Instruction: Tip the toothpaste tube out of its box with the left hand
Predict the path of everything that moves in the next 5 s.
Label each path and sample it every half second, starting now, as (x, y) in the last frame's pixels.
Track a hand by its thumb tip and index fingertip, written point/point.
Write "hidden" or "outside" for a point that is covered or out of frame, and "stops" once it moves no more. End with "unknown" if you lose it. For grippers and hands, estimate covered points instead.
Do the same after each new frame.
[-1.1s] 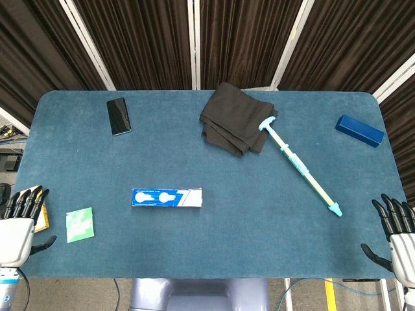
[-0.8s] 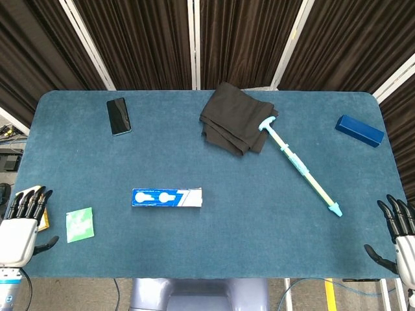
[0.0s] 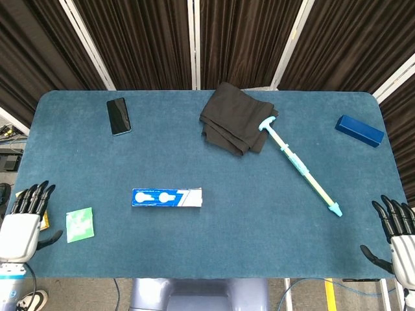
blue and white toothpaste box: (167, 198) (167, 198) (167, 198) (167, 198) (167, 198) (167, 198) (165, 192) (160, 183) (146, 171) (134, 159) (125, 146)
left robot hand: (62, 231)/(55, 185) (91, 214)/(95, 171) (122, 211)/(133, 172) (144, 214)/(157, 179) (148, 214)/(161, 181) (148, 210)/(160, 184) (144, 205)/(156, 179) (143, 196)/(149, 172) (123, 181)/(132, 157) (111, 168)/(125, 144) (100, 155)/(114, 131)
right robot hand: (361, 246)/(372, 201) (359, 246)/(371, 201) (362, 245)/(376, 199) (365, 244)/(381, 199) (367, 244)/(383, 198) (368, 244)/(385, 198) (368, 244)/(385, 198) (366, 244)/(381, 198) stops

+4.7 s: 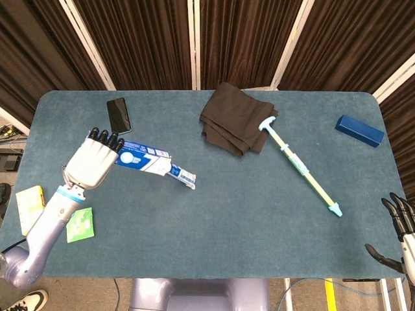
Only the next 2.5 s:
blue and white toothpaste box: (130, 154) (121, 141) (137, 162) (160, 187) (170, 200) (169, 201)
white and blue toothpaste tube: (169, 169) (162, 178) stops
left robot hand: (107, 163)/(123, 140) (95, 149)/(108, 126) (110, 171)/(124, 146) (135, 194)/(147, 165) (135, 205)/(146, 169) (92, 220)/(93, 179)

